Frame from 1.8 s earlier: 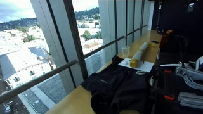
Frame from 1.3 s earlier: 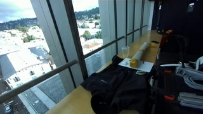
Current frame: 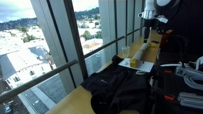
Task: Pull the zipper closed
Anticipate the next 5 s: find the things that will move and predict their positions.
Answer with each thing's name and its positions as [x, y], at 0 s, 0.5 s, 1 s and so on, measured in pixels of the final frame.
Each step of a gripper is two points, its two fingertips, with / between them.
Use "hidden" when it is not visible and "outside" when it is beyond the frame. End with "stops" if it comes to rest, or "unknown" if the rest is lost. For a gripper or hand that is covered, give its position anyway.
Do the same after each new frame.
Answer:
gripper: [145, 39]/[145, 43] [136, 46]/[135, 51] [130, 52]/[128, 57] [129, 57]/[125, 62] [134, 60]/[130, 64] [135, 60]/[131, 64] [134, 64]/[130, 68] [131, 66]/[127, 71] [130, 68]/[126, 73] [129, 71]/[126, 74] [128, 72]/[126, 73]

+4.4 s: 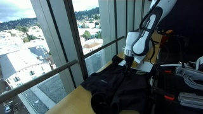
black zipper pull: [128, 72] [127, 71] [127, 71] [127, 70] [128, 69] [129, 68] [128, 70] [125, 73] [122, 77] [119, 80] [116, 84]
gripper: [129, 70]/[125, 74] [128, 72]/[127, 73] [128, 72]/[127, 73] [125, 71]/[125, 72] [127, 68]/[127, 69] [129, 68]/[128, 68] [128, 71]/[128, 71] [125, 74]/[125, 75] [121, 76]/[121, 77] [119, 81]/[119, 82] [115, 85]/[115, 86]

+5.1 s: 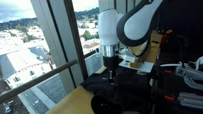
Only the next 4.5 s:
black zipper pull: [115, 85] [109, 85] [104, 82] [105, 99] [106, 105] stops
gripper: [113, 86]/[113, 87] [108, 86]/[108, 86] [102, 82]/[102, 83] [99, 82]/[98, 83] [103, 75]/[102, 81] [119, 57]/[118, 63] [133, 46]/[132, 49] [134, 41]/[133, 44] stops

